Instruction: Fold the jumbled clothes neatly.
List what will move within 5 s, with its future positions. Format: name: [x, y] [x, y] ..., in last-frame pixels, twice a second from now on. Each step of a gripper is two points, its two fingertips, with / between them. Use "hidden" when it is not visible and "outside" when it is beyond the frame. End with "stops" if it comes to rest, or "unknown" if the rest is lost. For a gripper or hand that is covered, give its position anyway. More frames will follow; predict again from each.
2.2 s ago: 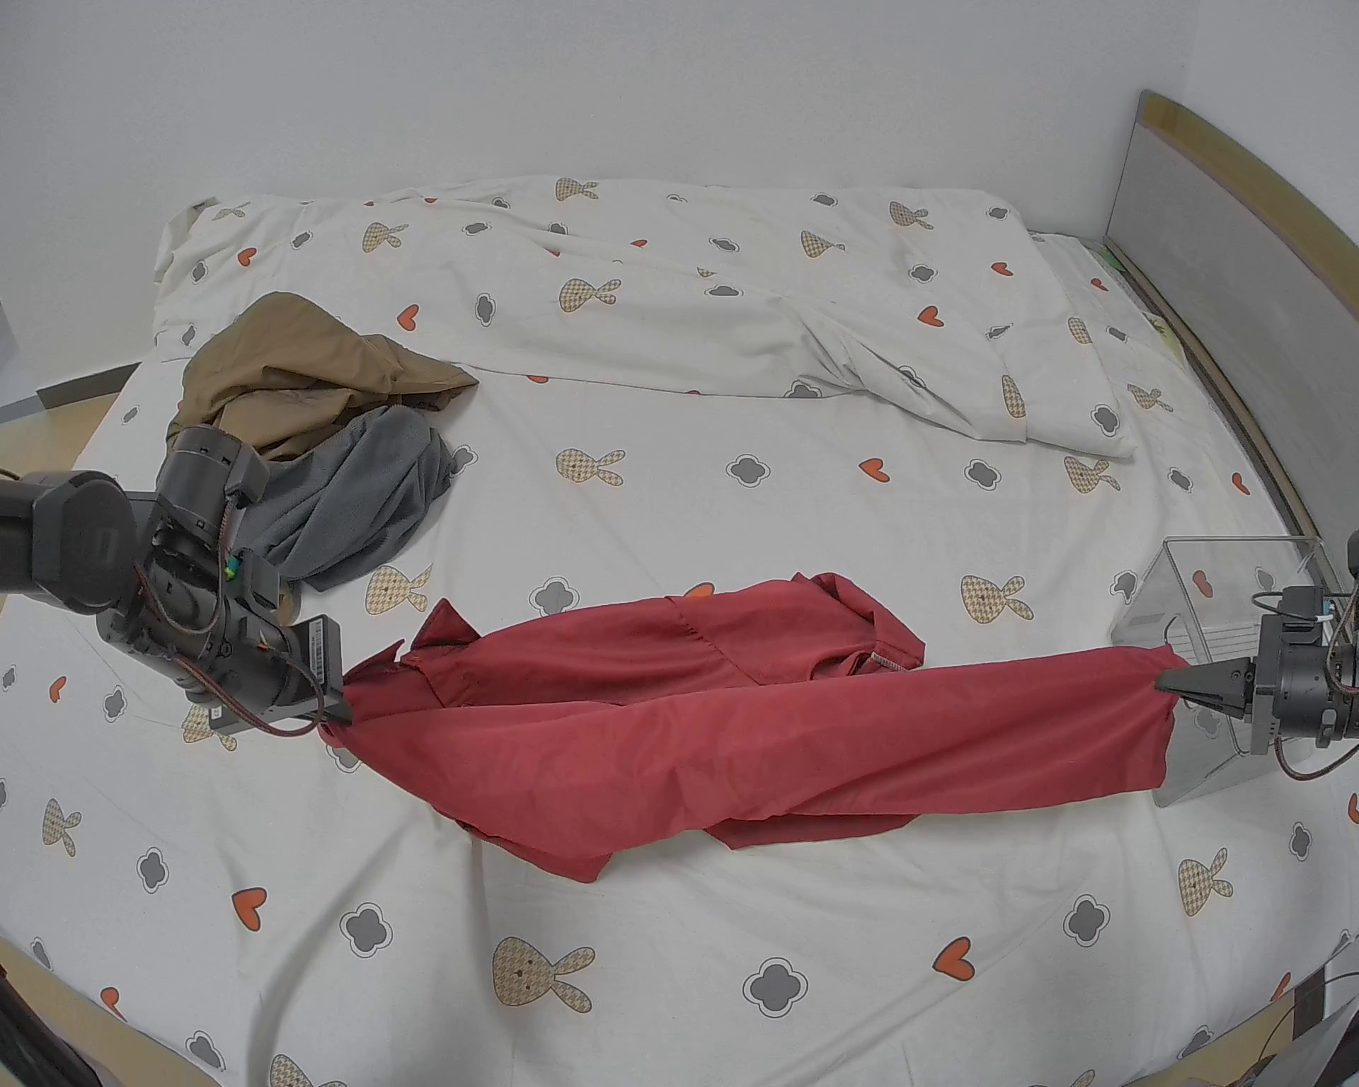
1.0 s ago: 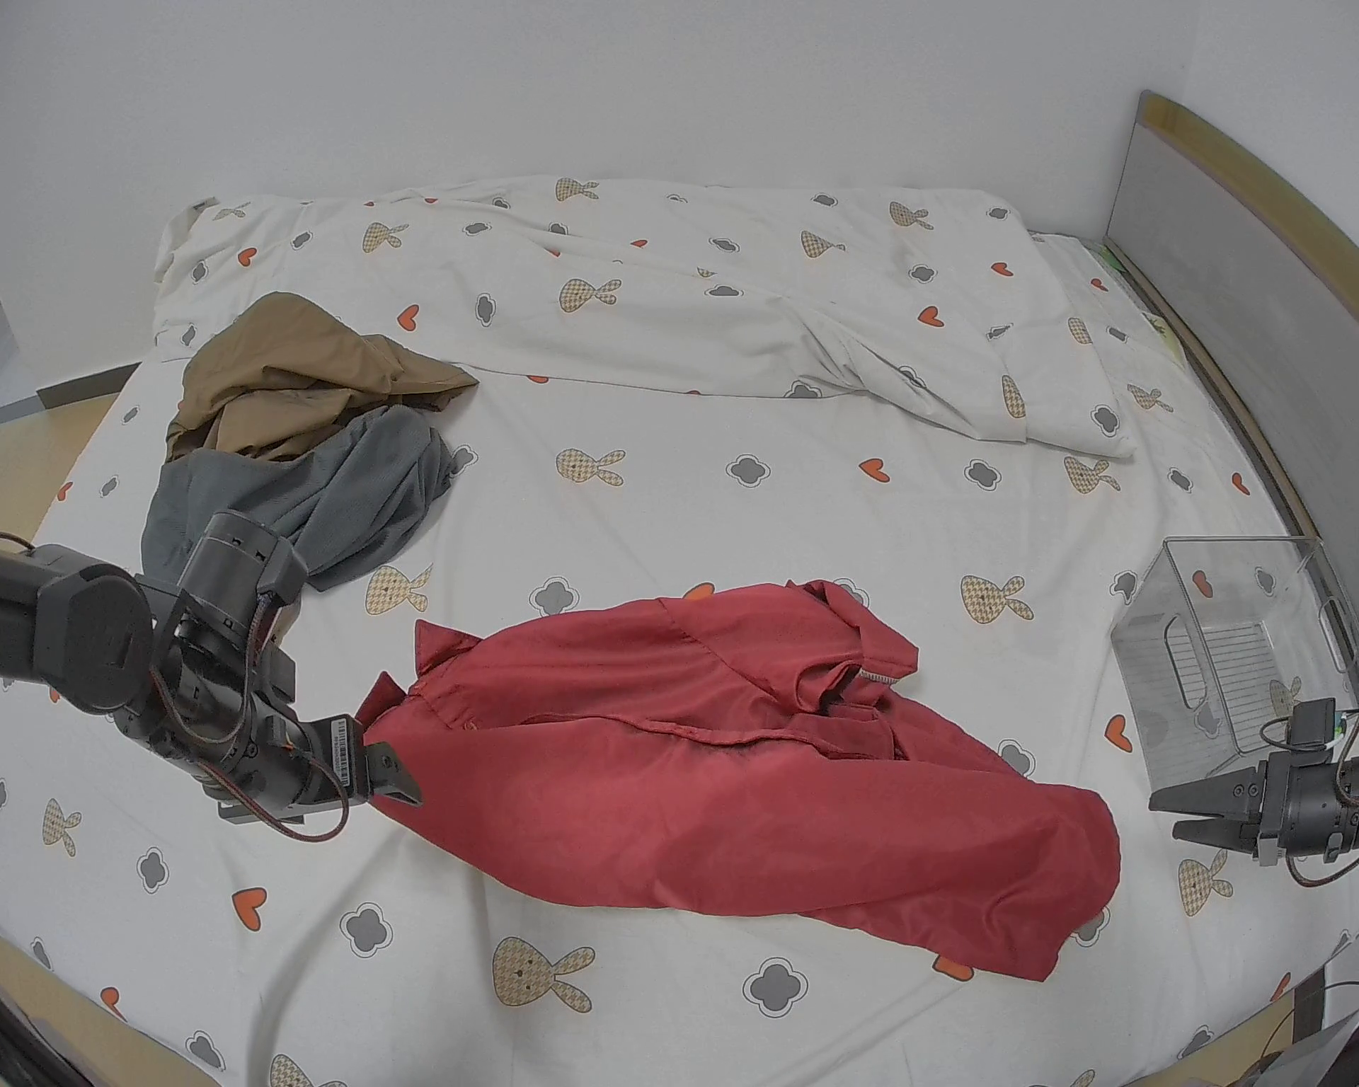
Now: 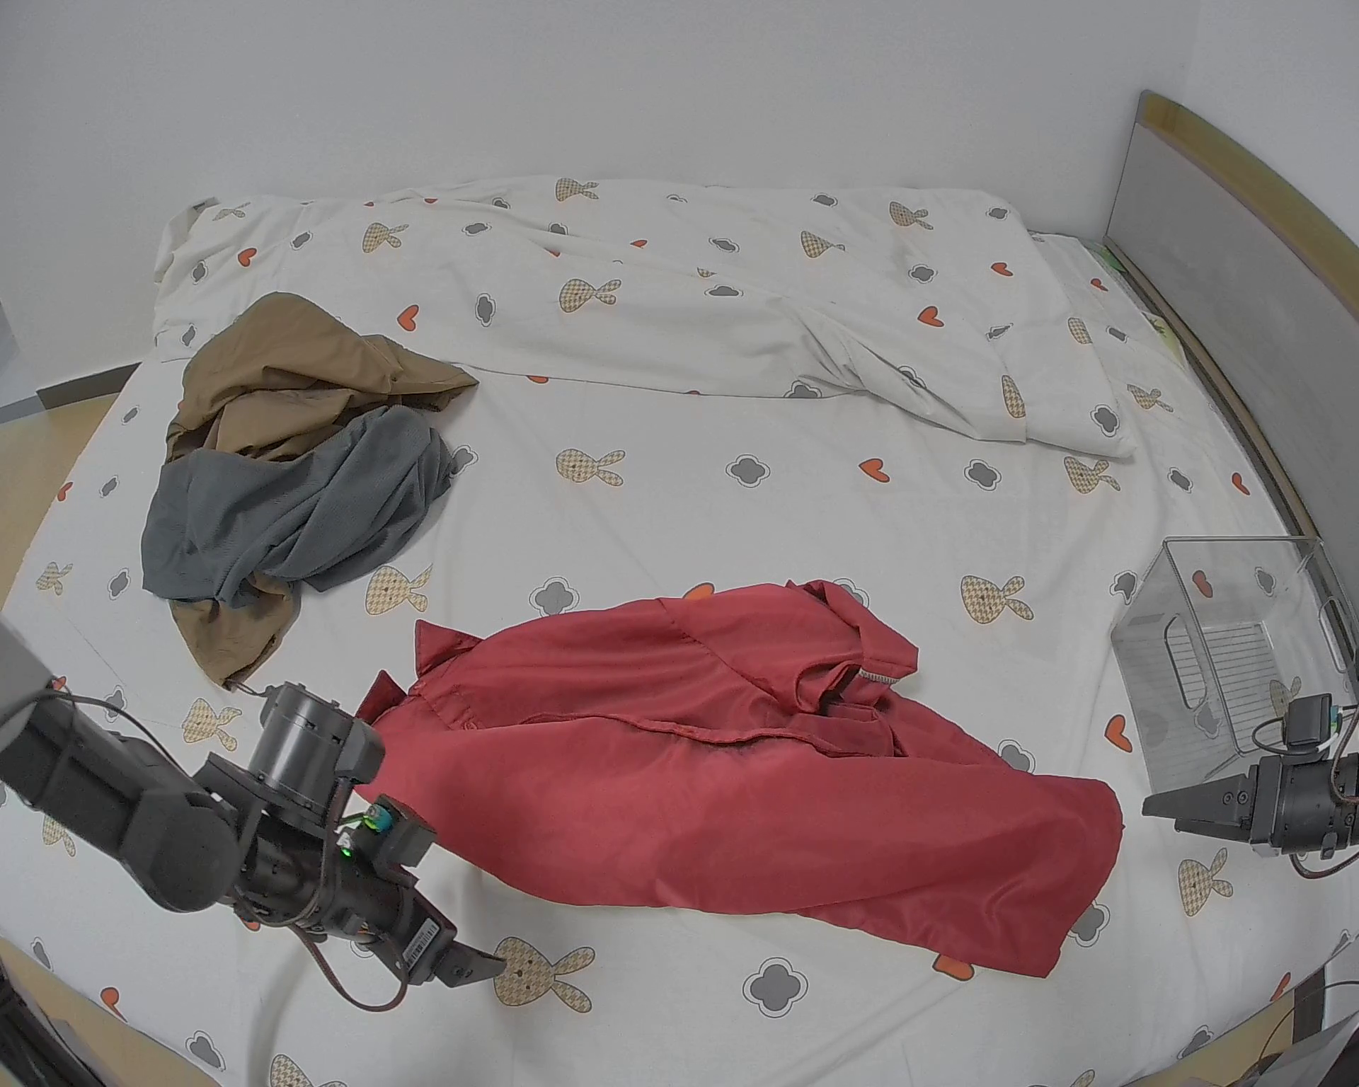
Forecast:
robot's left gripper: [422, 876]/[504, 953] [475, 800]/[551, 880] [512, 767]/[591, 857] [529, 786]/[608, 886] [525, 824]/[599, 921] [531, 801]/[605, 896] [511, 790]/[585, 878] [518, 772]/[594, 866] [509, 801]/[582, 891] [517, 776]/[591, 863] [517, 841]/[542, 871]

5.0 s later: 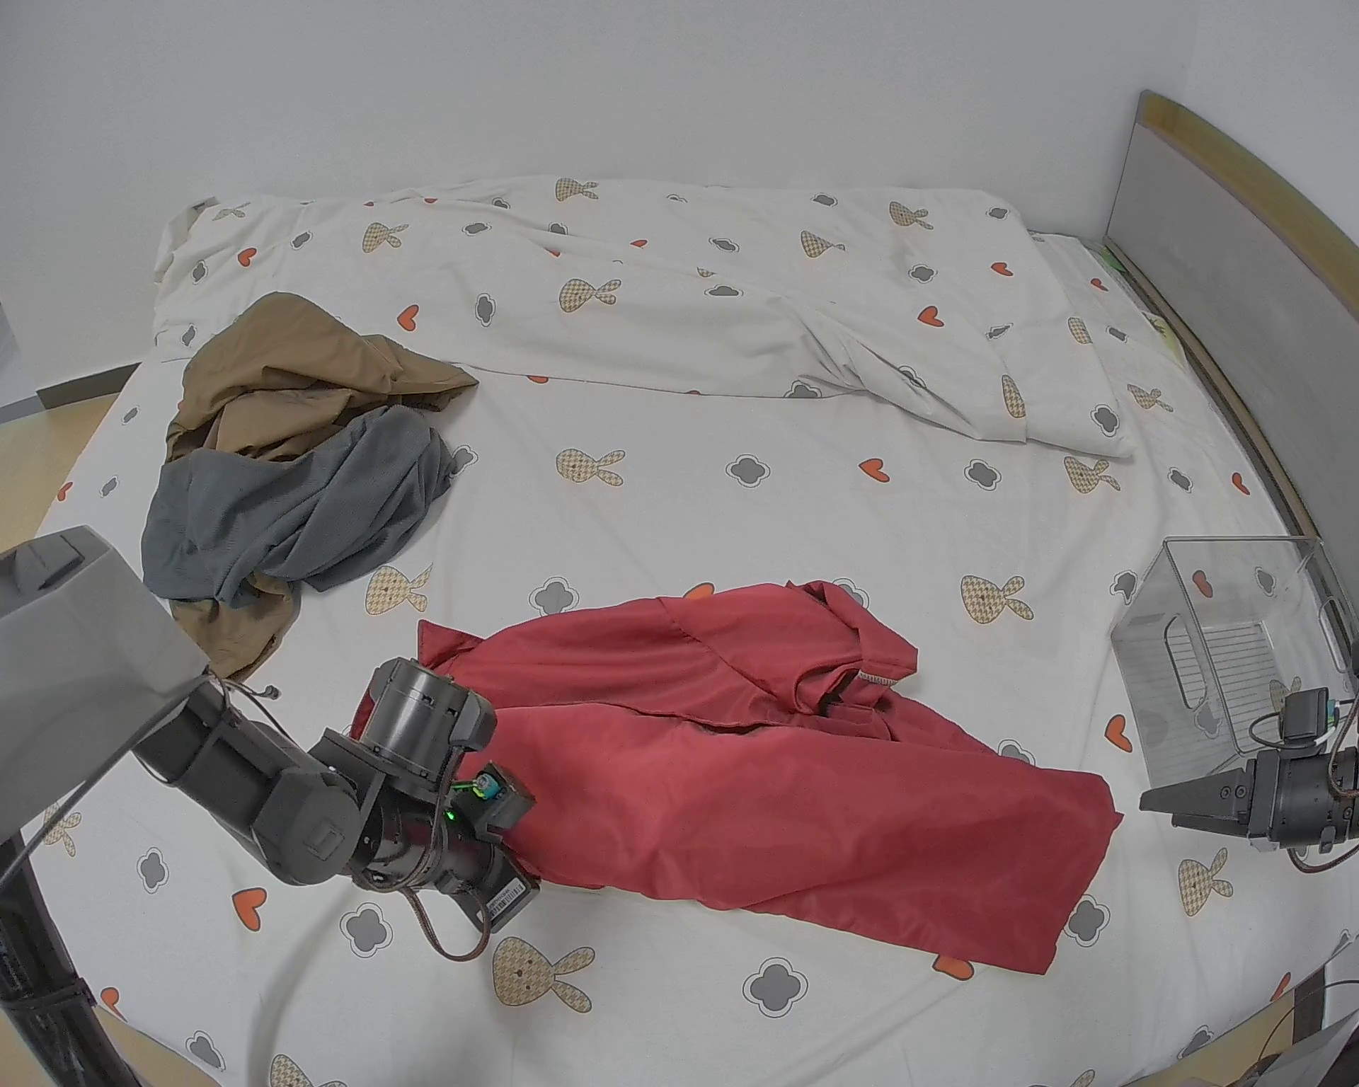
red shirt: [730, 773] [709, 799] [691, 821] stops
robot's left gripper: [517, 841]/[542, 871] [501, 904]/[504, 908] [485, 1040]/[488, 1045] [466, 1076]/[470, 1082] [420, 1058]/outside [388, 1010]/[453, 1084] [361, 880]/[433, 927] [298, 775]/[358, 771] stops
robot's right gripper: [1146, 797]/[1177, 815] [1145, 798]/[1176, 817] [1139, 807]/[1169, 824] [1133, 816]/[1165, 834] [1128, 828]/[1174, 843] [1087, 895]/[1144, 893] [1050, 891]/[1108, 877] [1021, 964]/[1080, 953] [1008, 964]/[1068, 949] [994, 967]/[1045, 955] [1033, 939]/[1036, 939]

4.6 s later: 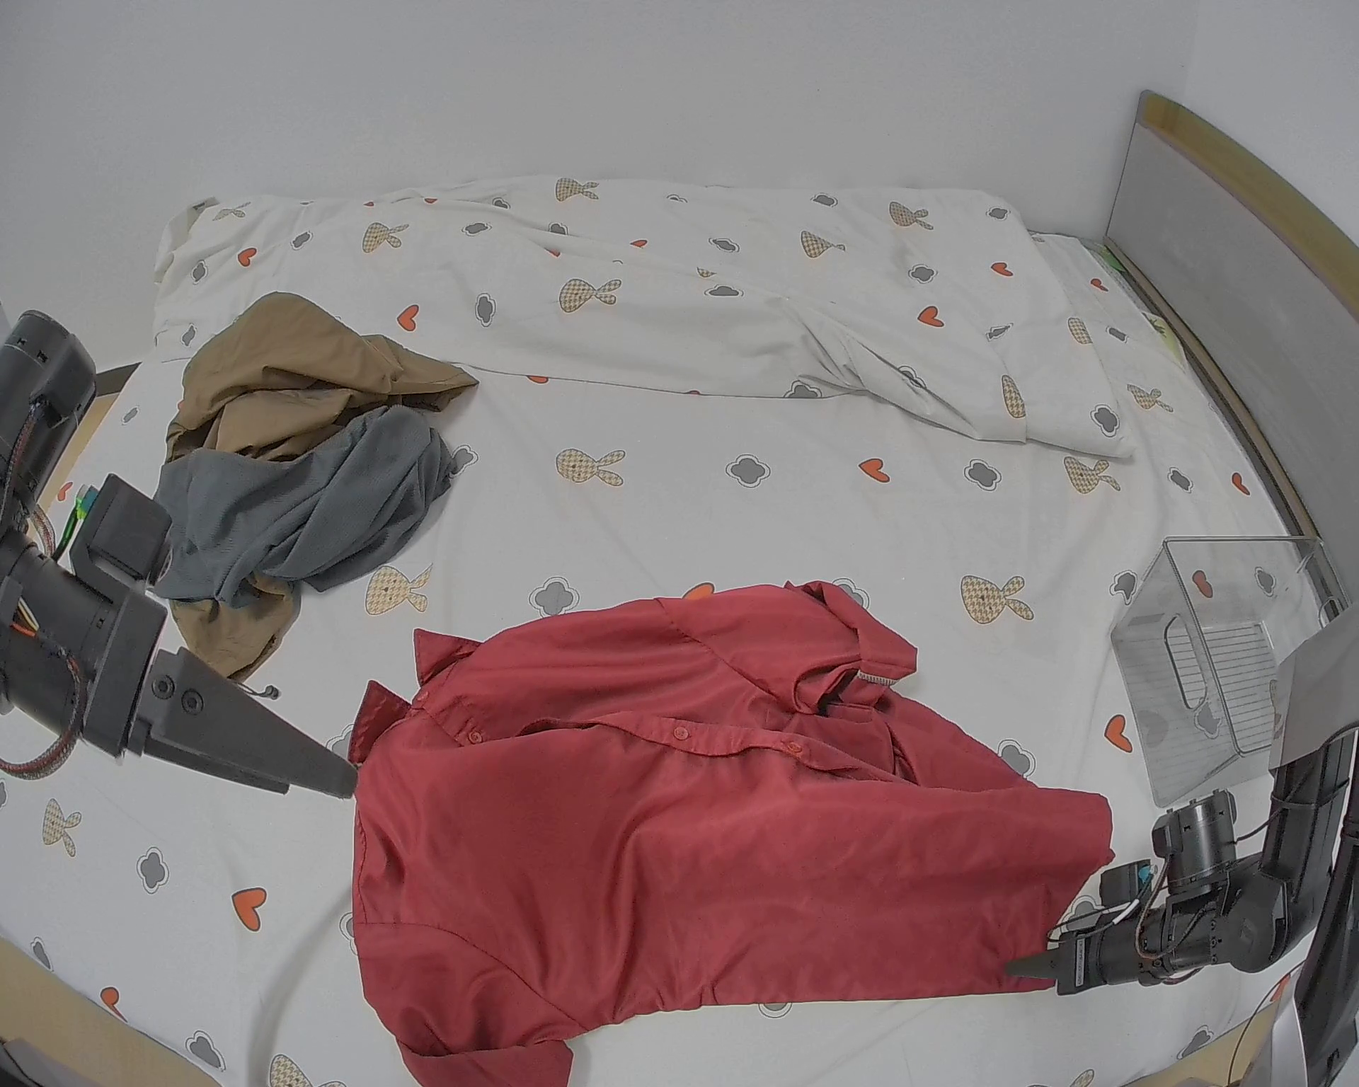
robot's left gripper: [289, 773]/[346, 769] [290, 775]/[348, 771] [292, 776]/[351, 771] [296, 779]/[356, 773] [300, 781]/[362, 774] [303, 782]/[366, 775] [303, 782]/[366, 774] [300, 780]/[361, 774] [300, 782]/[361, 775] [335, 769]/[401, 773] [402, 767]/[503, 758]
robot's right gripper: [1006, 966]/[1031, 960] [1045, 923]/[1048, 923] [1068, 888]/[1072, 890] [1136, 867]/[1138, 868] [1146, 894]/[1149, 895] [1102, 947]/[1156, 940] [1111, 797]/[1166, 798] [1003, 714]/[1054, 732] [958, 665]/[978, 715] [899, 641]/[936, 689] [958, 632]/[991, 682]

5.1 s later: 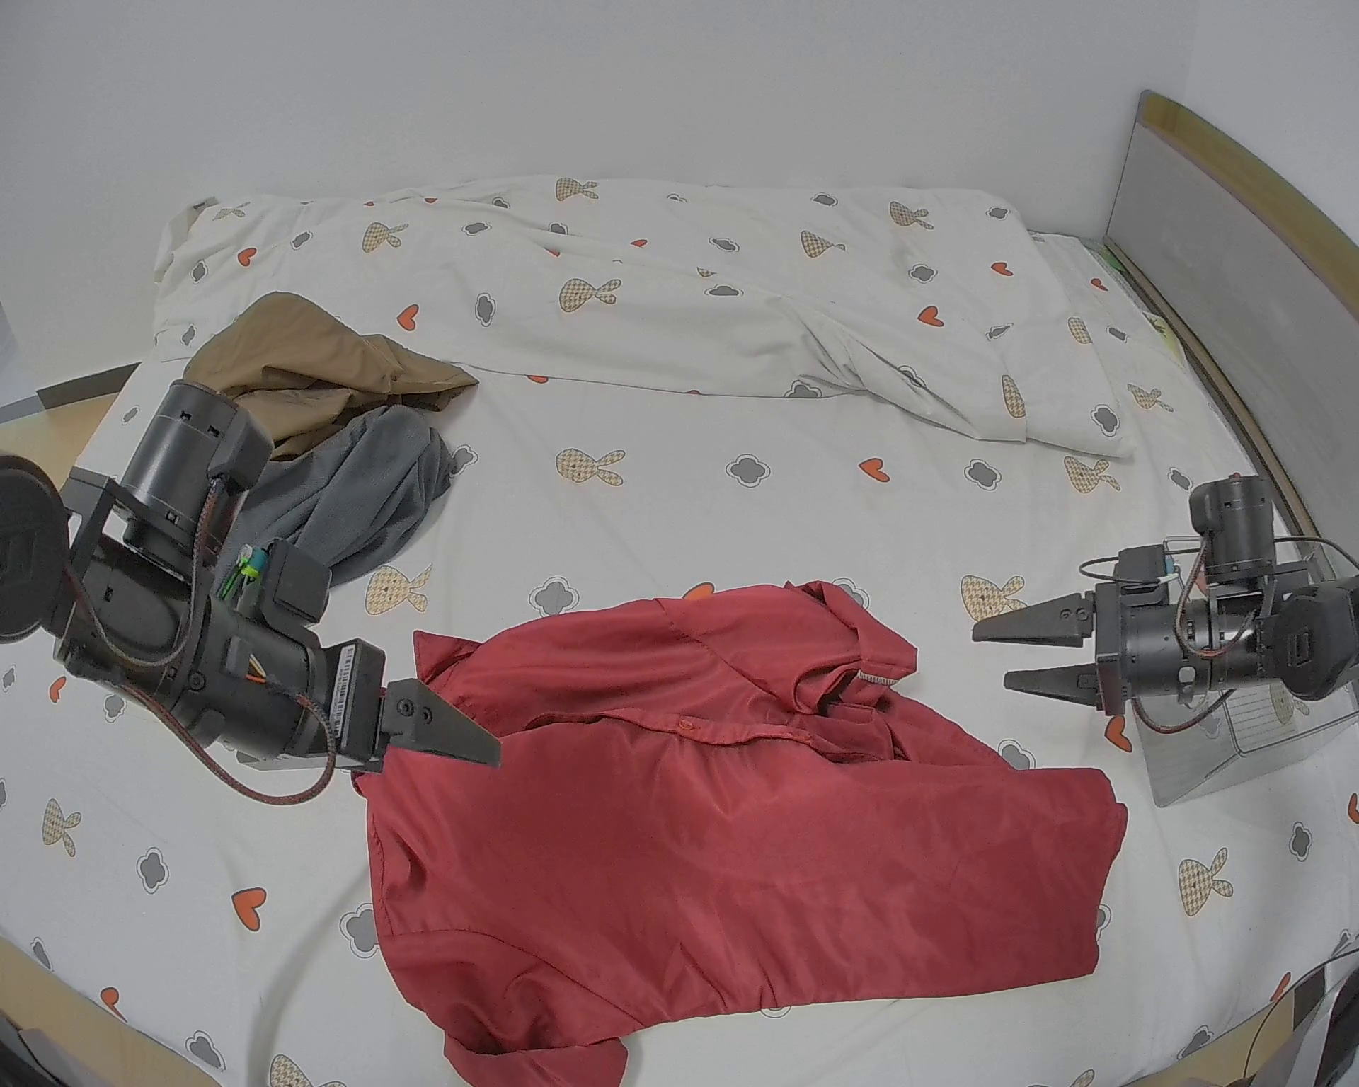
red shirt: [707, 828] [701, 828] [664, 810] [614, 803] [609, 814] stops
robot's left gripper: [388, 757]/[499, 746] [394, 785]/[506, 788] [390, 797]/[501, 807] [399, 790]/[509, 800] [387, 761]/[492, 758] [297, 685]/[352, 661] [276, 712]/[322, 686] [243, 705]/[275, 671] [283, 719]/[315, 688] [340, 705]/[344, 702] [383, 702]/[386, 701]
robot's right gripper: [979, 625]/[1009, 676] [1032, 602]/[1057, 657] [1034, 602]/[1059, 658] [1034, 602]/[1059, 658] [1034, 603]/[1059, 658] [1033, 604]/[1058, 659] [1031, 609]/[1056, 664] stops

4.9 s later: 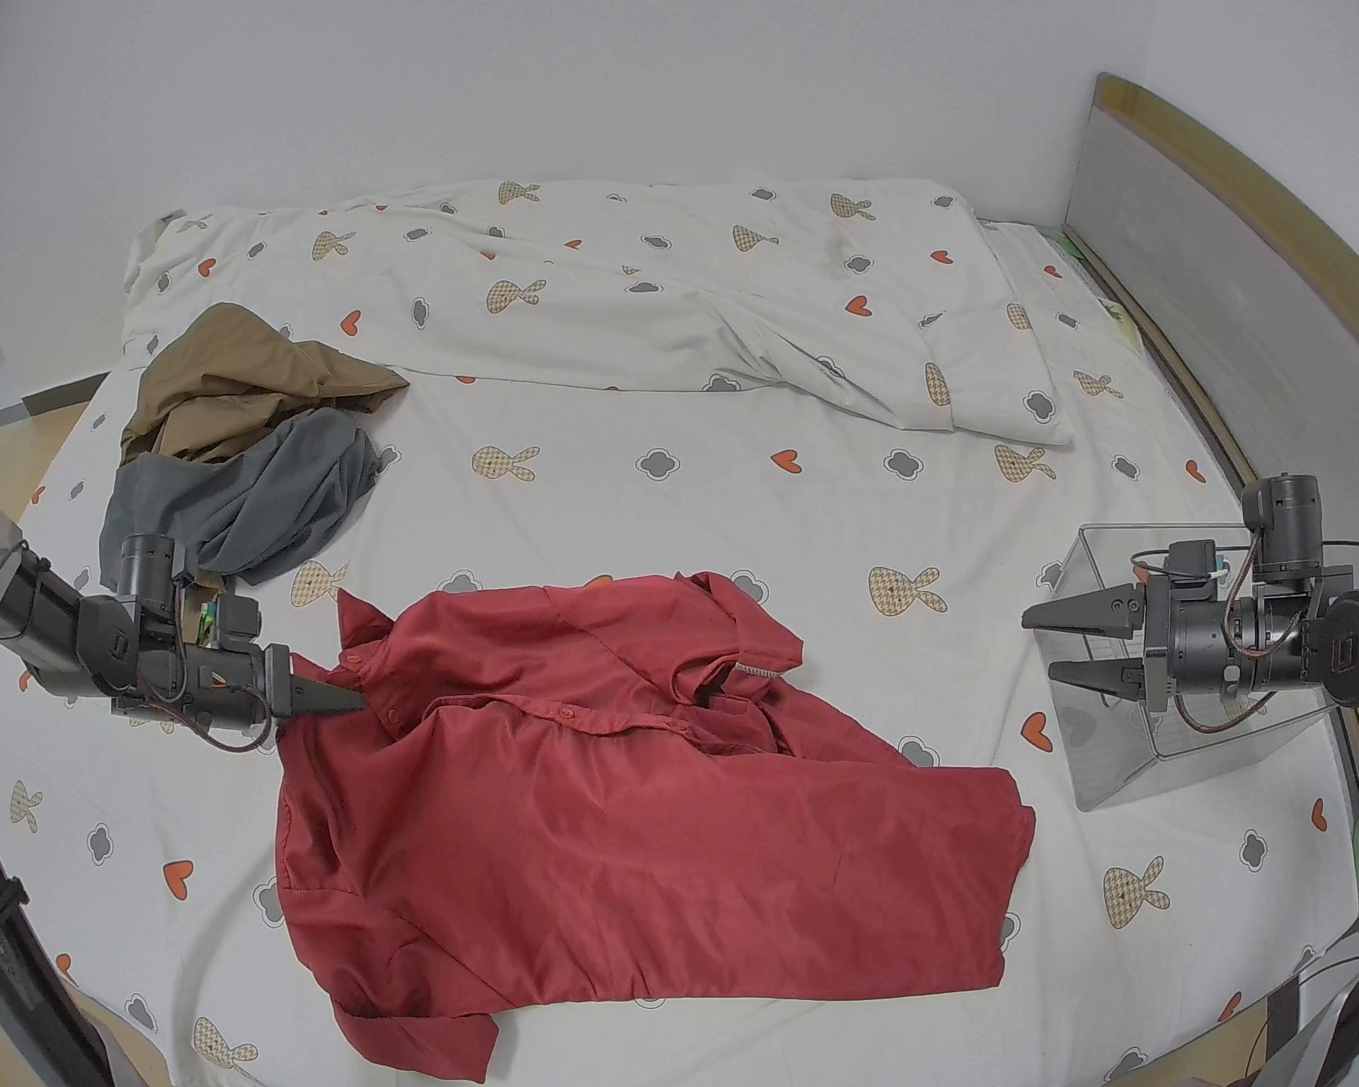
red shirt: [614, 819] [629, 828] [667, 839] stops
robot's left gripper: [368, 695]/[370, 694] [418, 735]/[423, 737] [516, 827]/[580, 867] [519, 778]/[639, 830] [464, 771]/[547, 775] [443, 771]/[510, 764] [454, 775]/[517, 767] [467, 783]/[529, 774] [484, 772]/[537, 754] [505, 779]/[556, 763] [503, 764]/[505, 763]

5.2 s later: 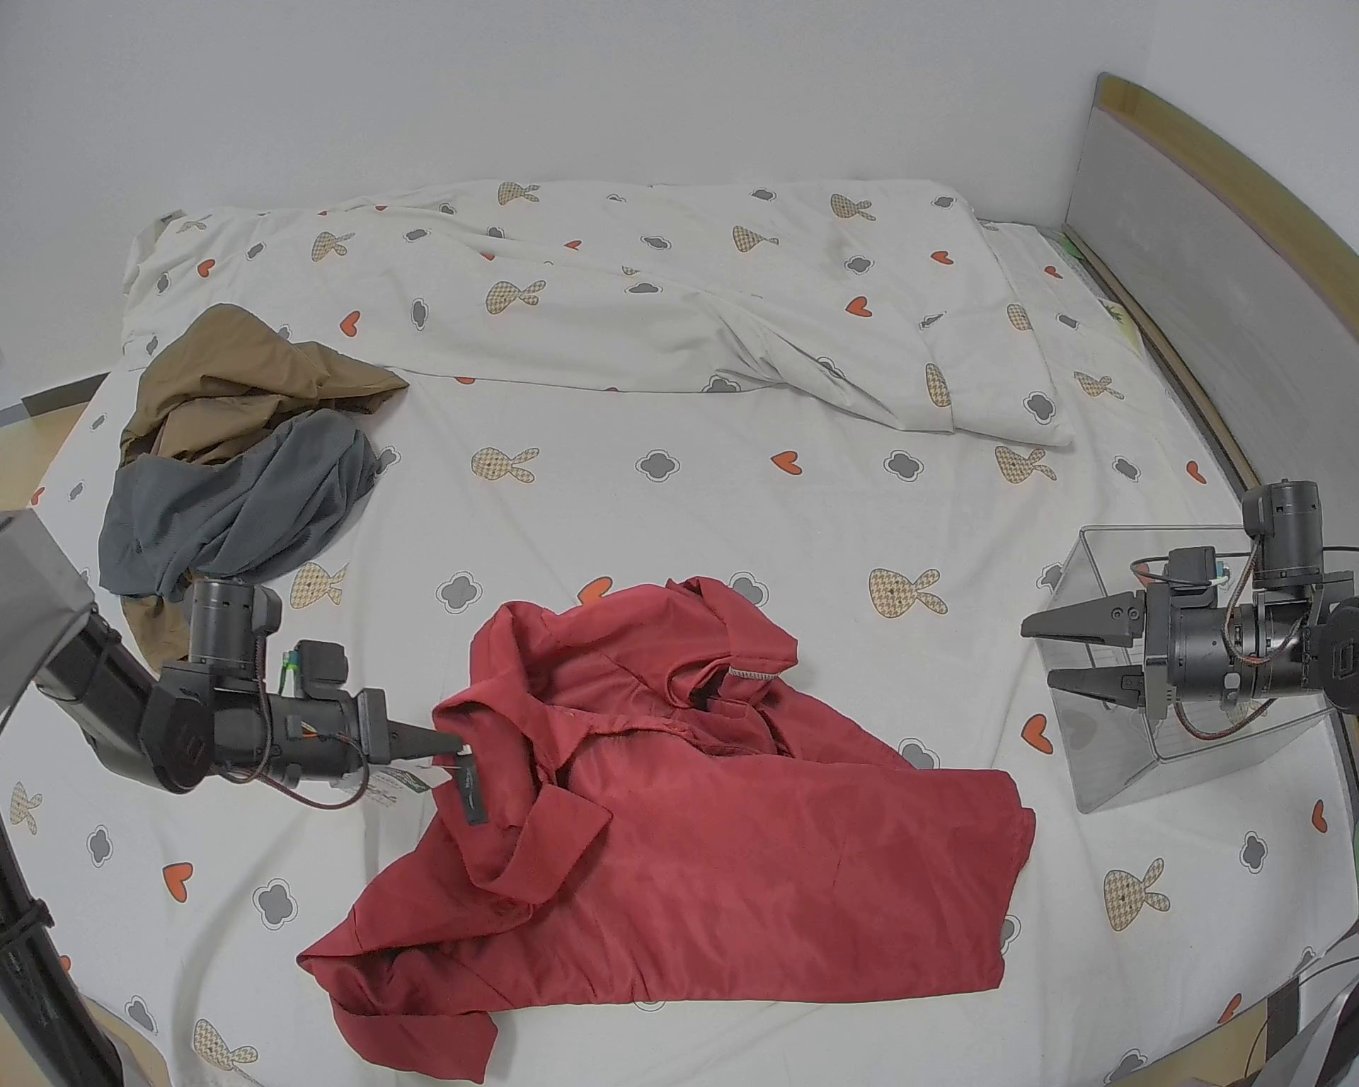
red shirt: [663, 834] [616, 819] [601, 822] [604, 825] [606, 829] [607, 830] [607, 830] [607, 830] [607, 830] [582, 822] [585, 822]
robot's left gripper: [462, 737]/[464, 736] [309, 659]/[311, 656] [242, 680]/[245, 678] [228, 694]/[276, 681] [268, 761]/[297, 751] [296, 785]/[325, 780] [259, 752]/[299, 755] [295, 761]/[334, 764] [313, 770]/[315, 771] [242, 742]/[244, 742] [241, 765]/[273, 763]

